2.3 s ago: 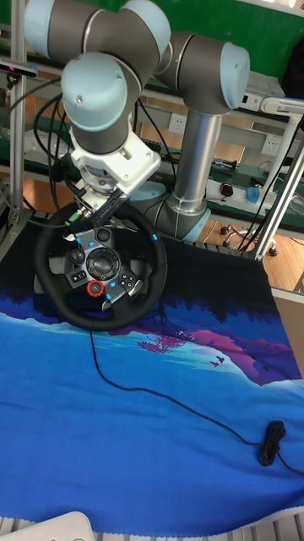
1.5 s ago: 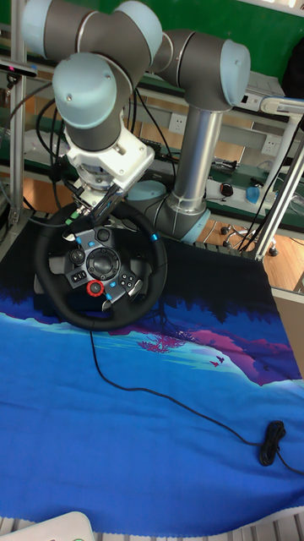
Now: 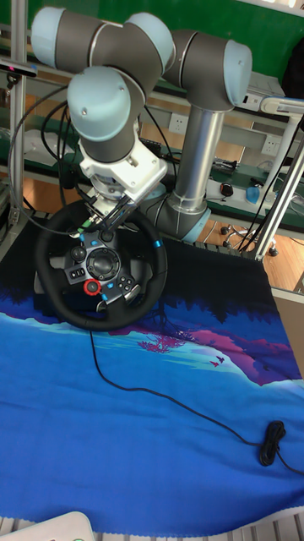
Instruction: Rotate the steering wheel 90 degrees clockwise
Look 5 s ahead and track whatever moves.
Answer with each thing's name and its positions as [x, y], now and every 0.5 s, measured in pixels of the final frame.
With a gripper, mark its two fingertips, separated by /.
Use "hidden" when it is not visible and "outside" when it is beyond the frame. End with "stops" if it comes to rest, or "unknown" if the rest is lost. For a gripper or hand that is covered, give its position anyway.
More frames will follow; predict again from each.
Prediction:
robot gripper: [96, 230]/[105, 233] [98, 231]/[107, 234] [102, 233]/[112, 236] [113, 239]/[122, 243] [118, 241]/[127, 245] [115, 237]/[125, 241] [113, 234]/[122, 237] [105, 229]/[115, 232] [94, 224]/[103, 227] [88, 221]/[97, 224] [89, 224]/[99, 227]

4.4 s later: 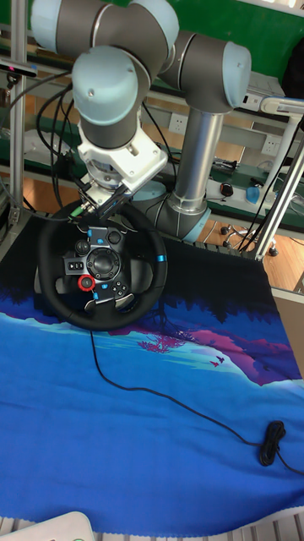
robot gripper: [87, 221]/[97, 223] [89, 224]/[99, 227] [91, 227]/[100, 230] [93, 230]/[102, 233] [95, 227]/[105, 230] [96, 227]/[106, 229] [97, 228]/[107, 231] [98, 230]/[107, 233] [98, 231]/[108, 233] [99, 230]/[108, 232] [104, 234]/[113, 237]

